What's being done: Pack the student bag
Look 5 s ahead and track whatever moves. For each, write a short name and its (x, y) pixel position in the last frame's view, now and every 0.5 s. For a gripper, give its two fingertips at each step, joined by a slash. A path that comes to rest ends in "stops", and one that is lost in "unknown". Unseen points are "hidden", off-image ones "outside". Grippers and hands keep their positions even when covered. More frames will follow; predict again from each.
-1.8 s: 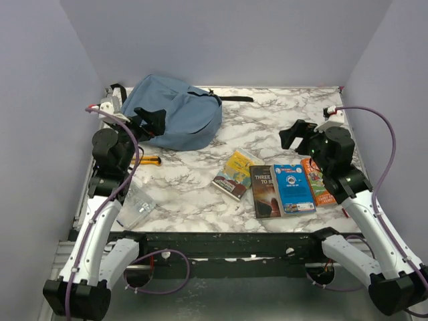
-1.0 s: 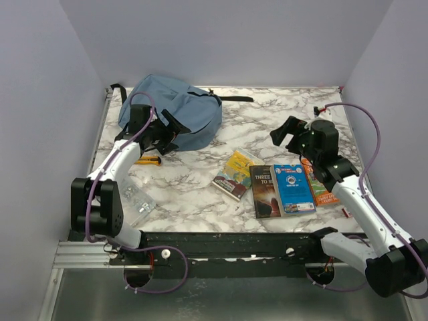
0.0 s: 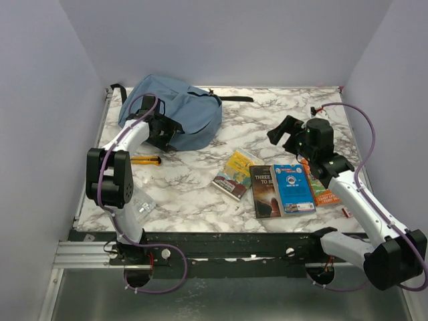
blue backpack: (172, 112) (171, 113) (176, 122) (183, 128) (184, 128) (192, 128) (201, 130) (196, 129) (192, 128) stops
robot's left gripper: (176, 147)/(183, 132) (178, 142)/(182, 138) (179, 142)/(179, 142) (181, 148)/(181, 148) (182, 147)/(182, 147) (184, 147)/(184, 147) (188, 136)/(201, 134) (215, 152)/(224, 148) (212, 172)/(222, 167) stops
robot's right gripper: (270, 132)/(289, 140) (268, 134)/(286, 142) (250, 139)/(266, 145) (237, 135)/(249, 143) (232, 135)/(237, 139) (235, 134)/(235, 134) (236, 138)/(236, 138) (235, 135)/(242, 139) (239, 122)/(246, 127) (243, 127)/(245, 136) (242, 126)/(242, 132)

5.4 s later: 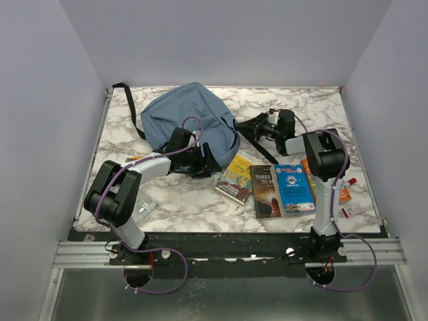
robot's left gripper: (211, 174)/(221, 169) (212, 169)/(222, 164) (213, 167)/(223, 162) (213, 166)/(224, 161) (213, 166)/(224, 161) (212, 165)/(223, 160) (213, 163)/(224, 158) (214, 164)/(224, 158) (214, 163)/(225, 158) (215, 162)/(226, 156) (218, 155)/(228, 149)
robot's right gripper: (237, 126)/(237, 128) (235, 125)/(237, 130) (225, 118)/(233, 117) (228, 128)/(236, 125) (225, 132)/(234, 127) (227, 131)/(236, 129) (228, 136)/(240, 136) (232, 134)/(241, 134) (228, 135)/(238, 132) (228, 134)/(235, 130) (234, 130)/(234, 130)

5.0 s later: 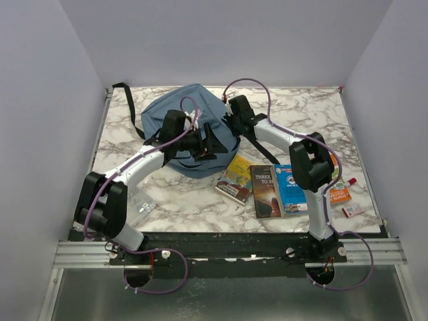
robot's left gripper: (217, 156)/(227, 150) (220, 132)/(228, 122) (211, 133)/(217, 122) (212, 133)/(218, 123) (227, 127)/(233, 118) (227, 124)/(232, 115) (225, 124)/(232, 114) (221, 149)/(230, 143) (217, 158)/(227, 156) (227, 170)/(236, 165) (229, 167)/(237, 162)
robot's right gripper: (234, 130)/(234, 130) (231, 129)/(232, 128) (229, 131)/(232, 130) (231, 126)/(232, 126) (232, 131)/(232, 131) (228, 158)/(228, 158) (226, 158)/(226, 158) (228, 161)/(230, 162) (239, 156)/(242, 160) (236, 148)/(240, 155) (233, 144)/(238, 151)

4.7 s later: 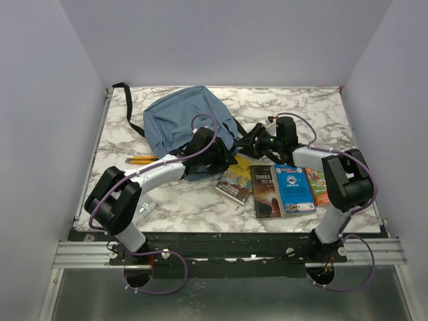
robot's left gripper: (228, 168)/(237, 162) (232, 164)/(235, 162) (232, 165)/(232, 165) (221, 168)/(221, 168) (186, 171)/(186, 171) (194, 170)/(194, 170) (197, 171)/(197, 171) (197, 171)/(197, 171) (184, 165)/(184, 165) (167, 156)/(167, 156) (148, 148)/(148, 148)
robot's right gripper: (234, 144)/(239, 151) (230, 148)/(235, 156) (226, 151)/(229, 156) (226, 154)/(226, 154) (228, 145)/(228, 145) (227, 147)/(239, 150) (213, 156)/(222, 165) (213, 159)/(213, 160) (215, 158)/(215, 158) (215, 158)/(215, 158) (218, 159)/(218, 159)

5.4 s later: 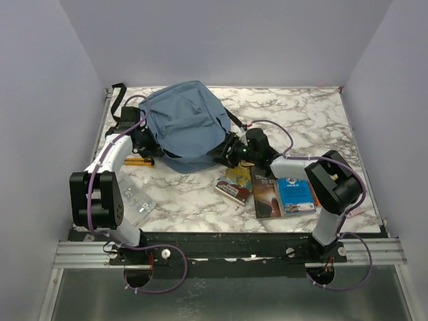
dark brown book: (267, 191) (267, 191) (267, 191) (267, 191) (267, 191) (267, 191) (267, 191) (267, 191) (269, 188) (253, 174) (236, 150)
robot's left gripper: (163, 154)/(163, 154) (178, 162)/(178, 162) (170, 155)/(170, 155) (163, 152)/(163, 152) (156, 151)/(164, 145) (200, 156)/(215, 153) (218, 180)/(234, 179) (178, 166)/(195, 160) (171, 163)/(188, 157) (186, 160)/(203, 155) (208, 157)/(218, 150)
robot's right gripper: (207, 154)/(213, 160) (208, 159)/(210, 163) (213, 159)/(213, 159) (213, 159)/(213, 159) (212, 154)/(223, 159) (244, 161)/(265, 164) (247, 190)/(269, 189) (254, 202)/(272, 200) (266, 196)/(266, 196) (255, 179)/(255, 179) (254, 149)/(254, 149)

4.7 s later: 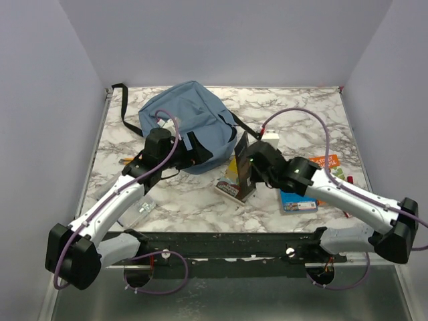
dark brown book: (245, 167) (231, 142) (222, 141) (217, 146) (212, 140) (213, 138) (231, 138) (242, 145) (246, 146) stops
robot's left gripper: (196, 159)/(212, 154) (209, 159)/(217, 152) (204, 156)/(208, 147) (210, 143)/(208, 140) (205, 139)/(205, 139) (206, 136)/(205, 135) (209, 146)/(210, 142) (189, 146)/(204, 144) (189, 163)/(199, 157) (190, 160)/(196, 153) (186, 156)/(190, 151)
robot's right gripper: (252, 169)/(252, 169) (246, 146)/(246, 146) (239, 143)/(239, 143) (239, 148)/(239, 148) (237, 150)/(234, 159) (226, 151)/(225, 156) (232, 156)/(232, 157) (248, 159)/(249, 160) stops

